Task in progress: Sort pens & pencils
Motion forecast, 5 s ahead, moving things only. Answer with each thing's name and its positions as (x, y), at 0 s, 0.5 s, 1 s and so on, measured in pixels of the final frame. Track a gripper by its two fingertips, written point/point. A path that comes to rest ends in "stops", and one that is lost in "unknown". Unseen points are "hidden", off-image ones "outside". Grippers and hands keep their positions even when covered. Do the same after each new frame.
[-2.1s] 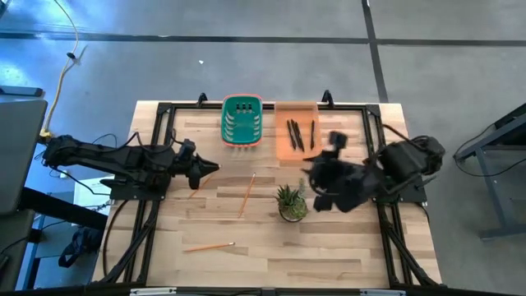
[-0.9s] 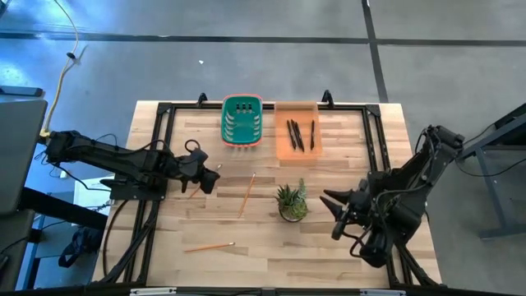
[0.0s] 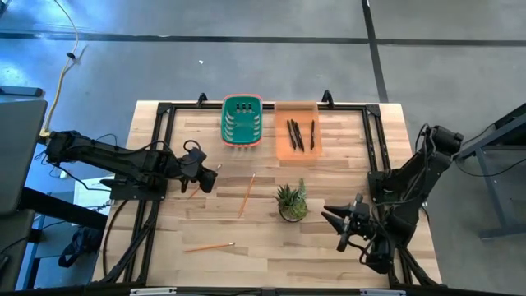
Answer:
robot's right gripper: (321, 212)/(323, 207) (321, 217)/(323, 213) (322, 219)/(323, 215) (327, 229)/(328, 225) stops

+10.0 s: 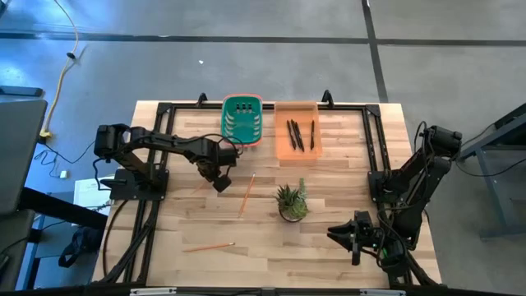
orange pencil: (209, 178) (213, 173) (219, 170) (226, 165) (233, 148) (241, 126) (242, 120) (242, 118) (241, 118) (239, 118) (244, 123)
robot's left gripper: (211, 177)/(212, 177) (215, 173)/(215, 173) (222, 169)/(222, 169) (230, 161)/(231, 161) (236, 145)/(236, 145) (241, 126)/(241, 126) (243, 117)/(243, 117) (242, 115)/(242, 115) (240, 116)/(240, 116) stops

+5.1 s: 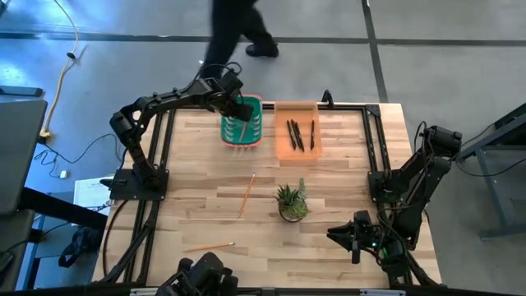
robot's left gripper: (238, 114)/(239, 115) (237, 124)/(240, 125) (243, 132)/(246, 134) (244, 142)/(247, 145) (246, 160)/(249, 163) (242, 181)/(245, 183) (243, 192)/(246, 194) stops

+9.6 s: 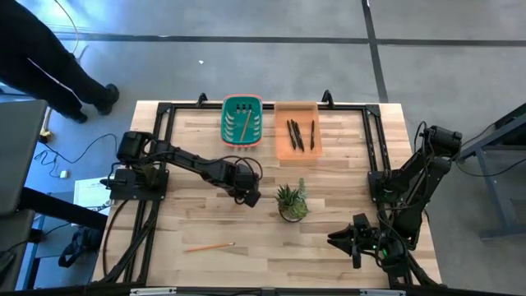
orange pencil: (243, 194) (247, 188) (248, 180) (247, 168) (245, 147) (242, 126) (241, 116) (243, 117) (244, 121) stops
robot's left gripper: (243, 193)/(243, 193) (249, 186)/(249, 186) (251, 175)/(251, 175) (248, 163)/(248, 163) (244, 143)/(244, 143) (244, 125)/(244, 125) (240, 111)/(240, 111) (244, 116)/(244, 116) (245, 117)/(245, 117) (245, 119)/(245, 119) (238, 129)/(238, 129)

